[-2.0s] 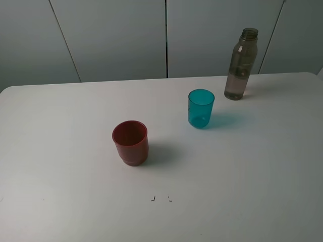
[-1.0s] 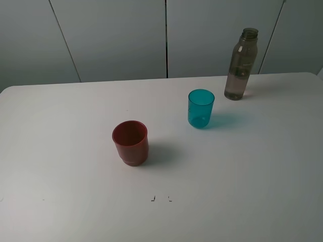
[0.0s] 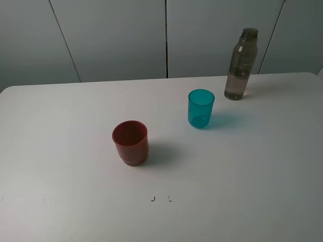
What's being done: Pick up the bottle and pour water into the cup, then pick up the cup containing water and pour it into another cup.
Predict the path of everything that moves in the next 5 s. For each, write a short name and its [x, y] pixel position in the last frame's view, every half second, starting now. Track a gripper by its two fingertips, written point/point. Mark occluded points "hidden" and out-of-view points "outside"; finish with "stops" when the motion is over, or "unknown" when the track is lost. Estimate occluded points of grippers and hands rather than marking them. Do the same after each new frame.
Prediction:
black robot gripper: outside outside outside [244, 100]/[247, 96] [234, 92]/[242, 88] [228, 81]/[243, 77] [225, 75]/[245, 71] [223, 73]/[244, 69] [221, 72]/[242, 68] [224, 71]/[243, 67] [224, 72]/[243, 67]

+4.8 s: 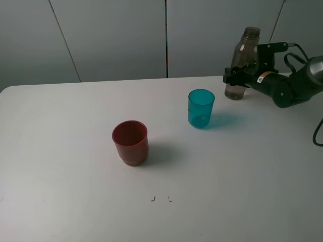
smoky transparent bottle: [242, 65] [238, 65] [235, 57] [230, 54] [226, 54] [225, 57] [225, 60] [226, 62] stops
black robot gripper: [225, 71]/[243, 67] [222, 73]/[242, 66] [220, 67]/[238, 56] [215, 64]/[233, 51] [212, 66]/[228, 49] [212, 69]/[227, 48] [215, 71]/[225, 48] [217, 73]/[222, 48] [221, 74]/[220, 48] [223, 74]/[221, 47] [224, 74]/[222, 47]

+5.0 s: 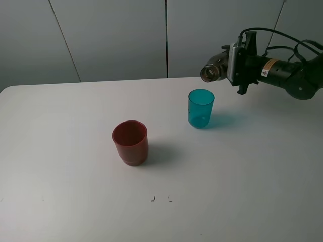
black robot gripper: [224, 74]/[222, 47] [225, 74]/[221, 48] [226, 74]/[220, 48] [227, 74]/[221, 47] [228, 73]/[221, 47] [229, 73]/[221, 46] [230, 72]/[221, 46] [231, 71]/[221, 45] [231, 69]/[221, 43] [230, 69]/[221, 43] [228, 70]/[220, 44]

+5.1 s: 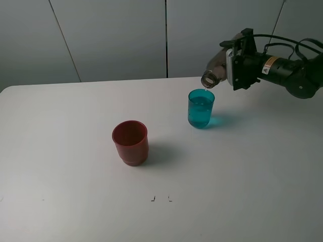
smoky transparent bottle: [227, 58] [227, 60] [233, 55] [248, 61] [250, 62] [249, 66] [250, 67] [250, 68] stops
black robot gripper: [228, 70]/[220, 44] [221, 73]/[223, 48] [216, 67]/[234, 53] [228, 70]/[250, 63] [231, 70]/[252, 65] [230, 74]/[251, 68] [226, 75]/[254, 68] [229, 79]/[259, 70] [236, 92]/[265, 82] [231, 111]/[259, 97] [220, 128]/[244, 111]

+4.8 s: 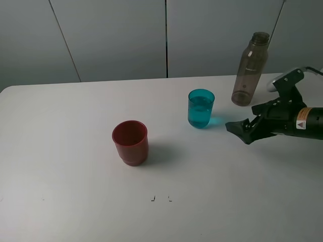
teal transparent cup: [201, 108] [201, 108] [201, 108] [201, 108] [201, 108] [201, 108] [201, 108] [201, 108] [201, 107] [200, 104] [197, 86]
black robot gripper: [226, 125]/[252, 108] [209, 132]/[230, 114] [200, 125]/[220, 106] [192, 118]/[213, 100] [184, 112]/[206, 94] [183, 112]/[205, 94] [181, 112]/[203, 95] [181, 111]/[203, 95] [184, 109]/[204, 97] [182, 106]/[203, 93] [178, 90]/[199, 75]

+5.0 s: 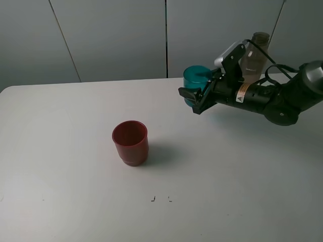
teal transparent cup: [197, 86] [176, 70] [165, 73] [156, 80] [149, 84] [145, 86] [141, 88] [139, 91] [138, 92] [135, 93] [135, 92]
black robot gripper: [178, 90]/[199, 75] [158, 76]/[179, 60] [147, 81]/[167, 62] [139, 90]/[158, 69] [132, 95]/[149, 72] [129, 99]/[142, 72] [127, 102]/[136, 73] [130, 104]/[128, 75] [131, 105]/[125, 75] [132, 107]/[121, 77] [136, 106]/[120, 77]

